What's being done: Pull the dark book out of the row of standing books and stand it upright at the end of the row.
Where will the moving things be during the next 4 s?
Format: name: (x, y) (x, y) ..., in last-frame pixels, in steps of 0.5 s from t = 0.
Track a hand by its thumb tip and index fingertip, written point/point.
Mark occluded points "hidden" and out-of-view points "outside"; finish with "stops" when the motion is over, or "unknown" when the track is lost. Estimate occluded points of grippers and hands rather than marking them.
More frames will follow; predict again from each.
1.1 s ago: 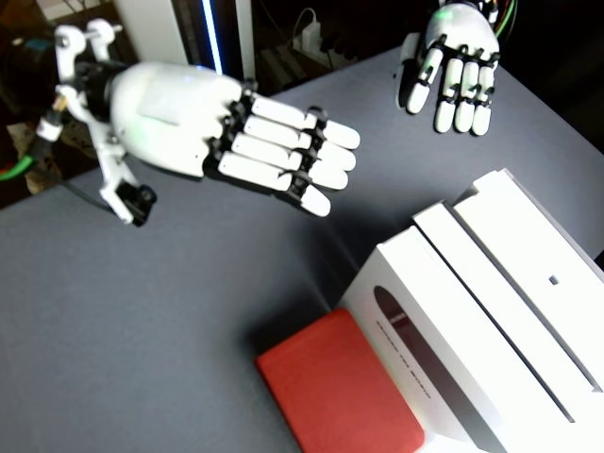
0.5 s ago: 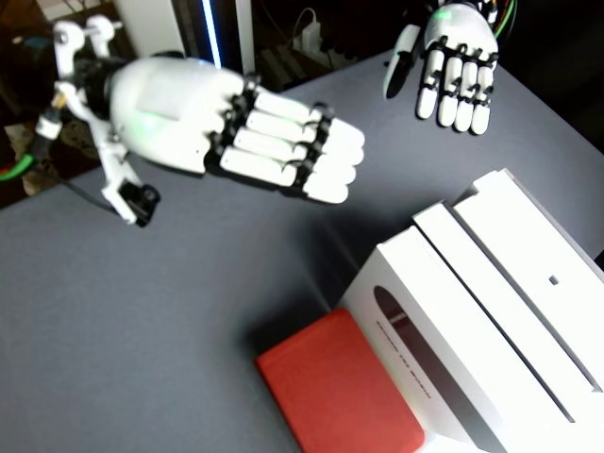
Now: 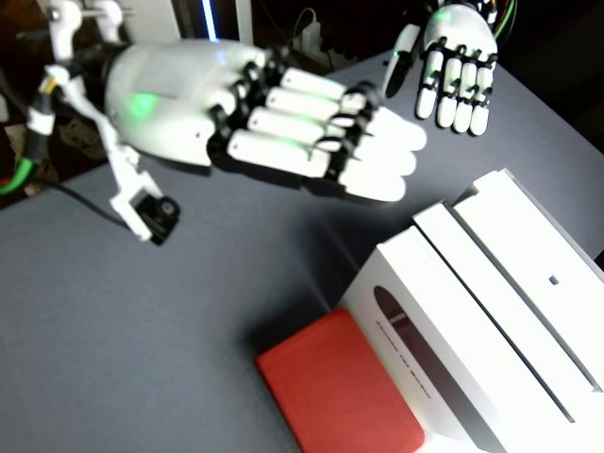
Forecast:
dark hardcover book: (471, 332) (471, 332) (471, 331) (467, 317) (440, 273) (408, 235) (377, 204) (334, 228) (334, 228)
left robot hand: (307, 123)/(424, 137) (350, 182)/(483, 201) (355, 194)/(489, 220) (361, 185)/(489, 204) (346, 139)/(456, 145) (316, 99)/(404, 96) (300, 94)/(354, 89) (284, 113)/(312, 64) (324, 117)/(375, 30)
right robot hand: (387, 96)/(422, 118) (386, 97)/(421, 119) (388, 97)/(422, 122) (388, 97)/(422, 122) (389, 98)/(423, 123) (390, 98)/(425, 123) (391, 101)/(427, 122) (393, 102)/(429, 126) (397, 97)/(439, 115)

